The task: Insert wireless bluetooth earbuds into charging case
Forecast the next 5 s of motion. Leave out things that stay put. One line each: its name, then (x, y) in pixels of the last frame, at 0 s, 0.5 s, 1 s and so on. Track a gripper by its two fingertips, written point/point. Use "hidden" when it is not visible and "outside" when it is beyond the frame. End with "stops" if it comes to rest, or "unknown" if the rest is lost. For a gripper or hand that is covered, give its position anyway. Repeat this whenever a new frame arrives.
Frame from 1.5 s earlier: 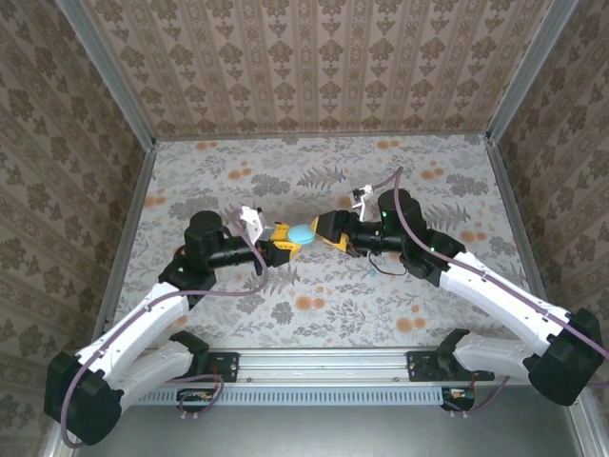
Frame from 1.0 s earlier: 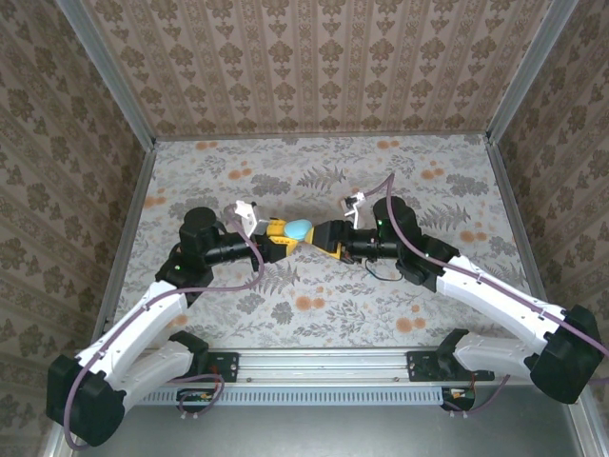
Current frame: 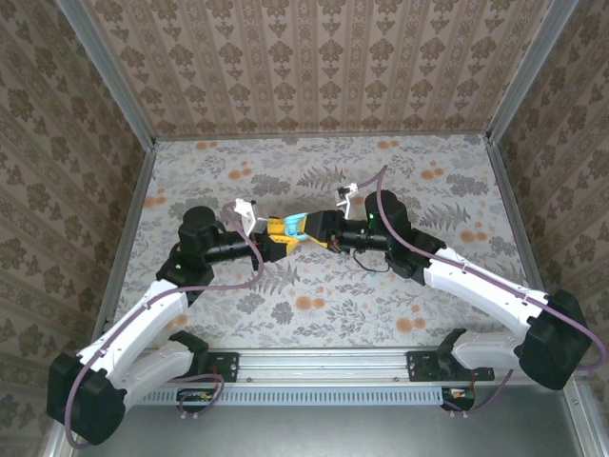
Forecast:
light blue earbud charging case: (297, 226) (296, 224) (296, 223) (295, 222) (294, 221) (282, 217) (260, 221) (244, 235) (239, 243) stops
robot's left gripper: (294, 229)/(297, 238) (289, 219)/(298, 241) (290, 218)/(300, 241) (294, 219)/(301, 236) (296, 225)/(300, 235) (287, 223)/(292, 232) (256, 222)/(262, 230) (242, 241)/(249, 250) (236, 250)/(244, 259) stops
robot's right gripper: (298, 225)/(304, 231) (300, 225)/(302, 228) (300, 222)/(302, 224) (299, 223)/(300, 225) (299, 220)/(302, 227) (306, 224)/(311, 231) (302, 240)/(312, 243) (262, 263)/(271, 261) (248, 267)/(257, 261) stops

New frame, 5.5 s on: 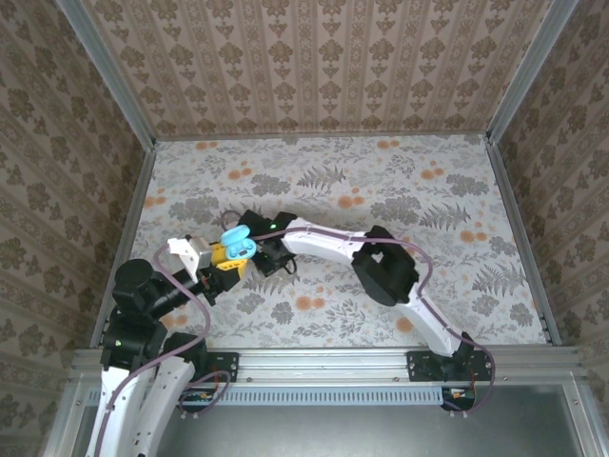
light blue earbud charging case: (238, 243) (259, 234) (279, 226) (296, 219) (294, 221) (293, 223) (292, 224) stops
robot's left gripper: (236, 249)/(244, 258) (251, 227)/(258, 235) (279, 218)/(285, 227) (296, 223)/(301, 233) (293, 223)/(298, 234) (291, 225)/(297, 236) (291, 227)/(296, 237) (290, 228)/(296, 238) stops
robot's right gripper: (267, 266)/(269, 265) (301, 229)/(303, 229) (330, 214)/(331, 214) (298, 220)/(300, 220) (287, 222)/(289, 221) (280, 224)/(281, 223) (279, 226)/(284, 225) (280, 226)/(286, 225) (281, 227)/(283, 226) (277, 227)/(282, 226) (278, 231)/(285, 230)

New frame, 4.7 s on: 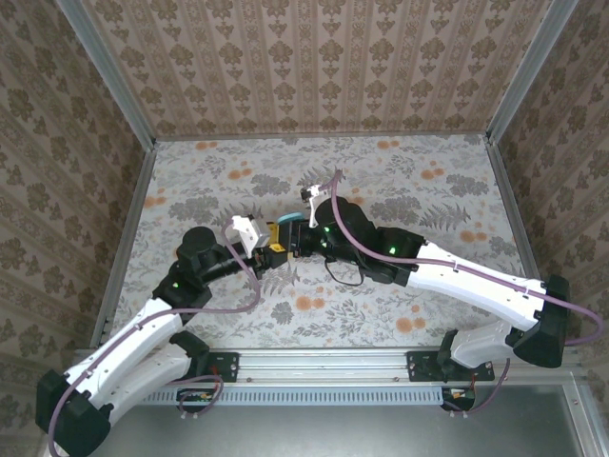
robot's right gripper: (277, 229)/(282, 228) (278, 232)/(287, 230) (288, 229)/(300, 228) (322, 225)/(333, 224) (369, 258)/(380, 259) (367, 269)/(377, 270) (365, 269)/(374, 270) (366, 268)/(374, 269) (373, 261)/(377, 261) (347, 229)/(350, 229) (320, 231)/(323, 230)

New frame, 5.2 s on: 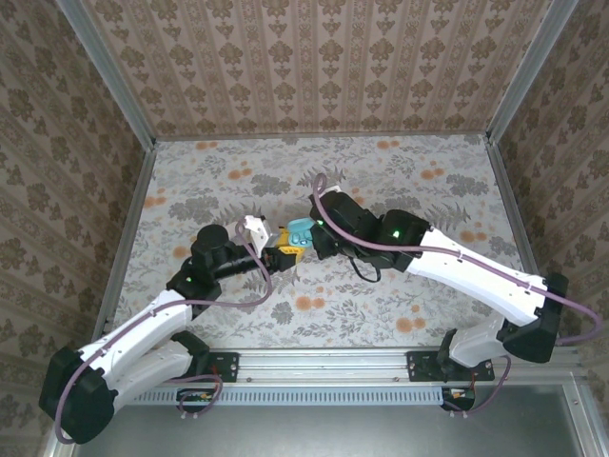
robot's left gripper: (299, 236)/(304, 246) (299, 236)/(304, 246) (299, 238)/(304, 247) (299, 237)/(304, 247) (299, 236)/(304, 246) (299, 237)/(304, 246) (305, 241)/(308, 252) (306, 239)/(310, 250) (307, 232)/(311, 242) (300, 224)/(310, 243) (265, 218)/(289, 248)
robot's right gripper: (316, 229)/(319, 228) (310, 228)/(313, 227) (307, 231)/(310, 230) (304, 232)/(312, 229) (298, 235)/(309, 230) (308, 225)/(320, 221) (309, 215)/(321, 214) (307, 228)/(322, 228) (300, 229)/(313, 234) (301, 227)/(306, 231) (304, 224)/(309, 228)

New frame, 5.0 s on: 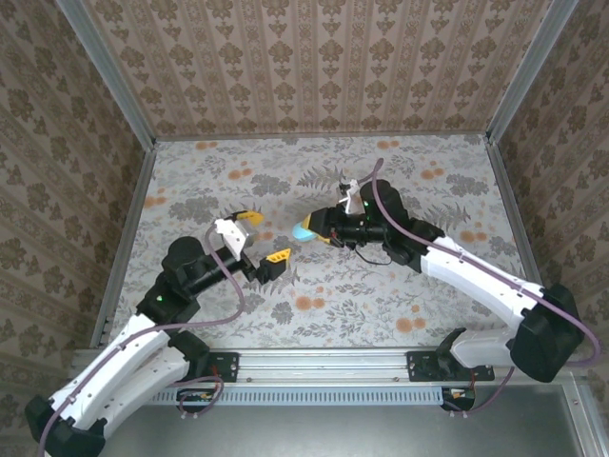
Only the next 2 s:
light blue earbud charging case: (304, 231) (286, 240) stops
robot's left gripper: (264, 218)/(289, 248) (228, 233)/(260, 246) (215, 242)/(247, 248) (192, 229)/(227, 230) (177, 233)/(210, 229)
robot's right gripper: (304, 224)/(309, 227) (284, 231)/(290, 234) (288, 224)/(306, 233) (374, 203)/(409, 204) (410, 217)/(444, 217)

